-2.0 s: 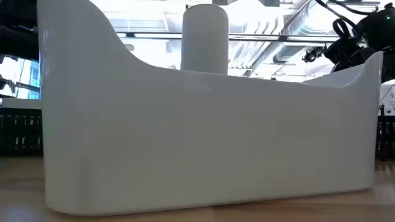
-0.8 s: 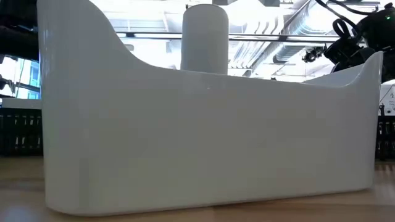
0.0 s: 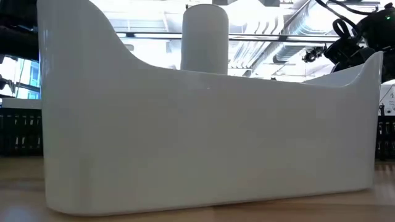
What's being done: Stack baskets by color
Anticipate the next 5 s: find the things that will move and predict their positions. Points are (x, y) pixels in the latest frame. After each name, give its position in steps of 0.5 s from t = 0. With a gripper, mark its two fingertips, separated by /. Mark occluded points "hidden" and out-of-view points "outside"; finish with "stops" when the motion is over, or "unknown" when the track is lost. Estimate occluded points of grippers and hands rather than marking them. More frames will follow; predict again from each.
robot's left gripper: (114, 62)/(114, 59) (114, 62)/(114, 59) (114, 62)/(114, 59) (114, 62)/(114, 59) (114, 63)/(114, 58) (114, 64)/(114, 56) (114, 64)/(113, 56) (112, 70)/(111, 63) (111, 71)/(111, 64) (111, 73)/(110, 67) (108, 80)/(107, 74)
robot's right gripper: (304, 94)/(300, 98) (304, 94)/(300, 98) (304, 94)/(300, 98) (304, 93)/(300, 98) (299, 80)/(296, 88) (294, 33)/(290, 43) (277, 2)/(272, 14) outside/(254, 4) outside/(240, 6) (215, 4)/(204, 21) (201, 55)/(191, 65)

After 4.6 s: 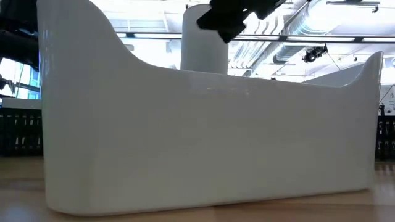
white bin with scooped sides: (209, 120) (209, 120) (209, 120) (209, 120) (219, 105) (250, 42) (267, 22) (273, 11) (288, 18) (286, 46) (285, 73)
robot's right gripper: (210, 15)/(199, 30) (200, 58)/(191, 67) (210, 83)/(199, 90) (213, 112)/(205, 116) (223, 117)/(222, 117) (230, 51)/(230, 52) (251, 22)/(251, 22) (272, 6)/(272, 6) (296, 14)/(296, 14) (293, 40)/(293, 40) (288, 71)/(288, 71)

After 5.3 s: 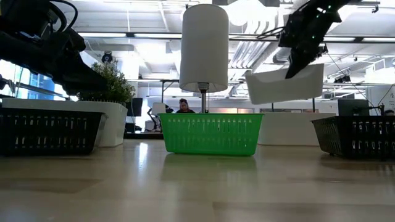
white bin with scooped sides: (285, 84) (289, 89) (291, 91) (290, 97) (280, 100) (272, 103) (271, 102) (269, 101) (269, 108) (270, 117) (270, 121)
white rectangular bin: (295, 129) (295, 129) (295, 129) (295, 129) (282, 129) (272, 129) (272, 129) stops
robot's right gripper: (287, 81)/(287, 81) (290, 86)/(290, 86) (290, 86)/(290, 86) (290, 96)/(290, 96) (281, 99)/(281, 99) (276, 98)/(276, 98) (274, 98)/(274, 98) (271, 96)/(271, 96) (272, 104)/(272, 104) (273, 107)/(273, 107) (274, 99)/(274, 100)

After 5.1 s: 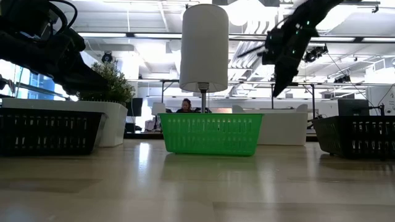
black slotted basket: (47, 132) (47, 132) (47, 132) (47, 132) (47, 132) (47, 132) (47, 132) (47, 132) (48, 132) (52, 131) (60, 117)
robot's left gripper: (107, 82)/(107, 77) (108, 81)/(107, 76) (113, 50)/(111, 40) (106, 51)/(102, 41) (83, 56)/(74, 40) (52, 64)/(34, 45) (43, 85)/(21, 69) (36, 110)/(13, 102) (9, 124)/outside (8, 122)/(3, 121) (14, 120)/(14, 120)
robot's right gripper: (274, 94)/(275, 95) (272, 76)/(272, 78) (270, 68)/(270, 70) (272, 63)/(272, 66) (273, 61)/(273, 64) (273, 61)/(273, 64) (273, 61)/(273, 64) (273, 61)/(273, 64) (272, 61)/(272, 63) (269, 52)/(269, 55) (260, 32)/(260, 37)

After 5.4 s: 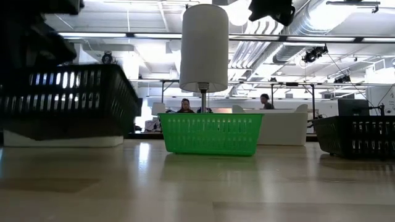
black slotted basket: (67, 102) (100, 56) (132, 31) (151, 37) (153, 52) (155, 54) (156, 56) (158, 57) (161, 59) (167, 66) (175, 76)
robot's left gripper: (22, 76)/(22, 76) (65, 25)/(65, 25) (120, 16)/(120, 16) (136, 40)/(136, 40) (142, 52)/(142, 52) (143, 55)/(143, 55) (143, 54)/(143, 54) (144, 54)/(144, 54) (145, 59)/(142, 62) (151, 55)/(145, 62) (147, 47)/(139, 54)
robot's right gripper: (250, 10)/(250, 18) outside outside/(232, 0) (225, 6)/(229, 16) (214, 27)/(222, 36) (191, 36)/(201, 45) (180, 47)/(189, 55) (181, 63)/(181, 63) (182, 64)/(182, 64) (191, 73)/(191, 73) (195, 77)/(195, 77)

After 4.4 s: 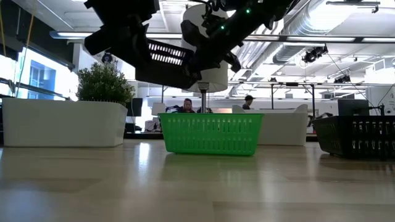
black slotted basket: (165, 64) (173, 74) (199, 68) (229, 57) (269, 54) (299, 47) (312, 38) (325, 39) (344, 53) (357, 66) (361, 85)
robot's left gripper: (151, 55)/(145, 62) (149, 49)/(142, 56) (135, 39)/(126, 45) (130, 42)/(120, 47) (129, 43)/(120, 47) (129, 43)/(120, 47) (128, 43)/(119, 48) (128, 43)/(119, 48) (128, 44)/(119, 48) (121, 45)/(110, 48) (115, 46)/(103, 48)
robot's right gripper: (190, 71)/(190, 71) (195, 77)/(195, 77) (208, 69)/(208, 69) (247, 53)/(247, 53) (291, 49)/(291, 49) (323, 43)/(323, 43) (327, 30)/(327, 30) (342, 51)/(342, 51) (374, 69)/(374, 69) outside outside

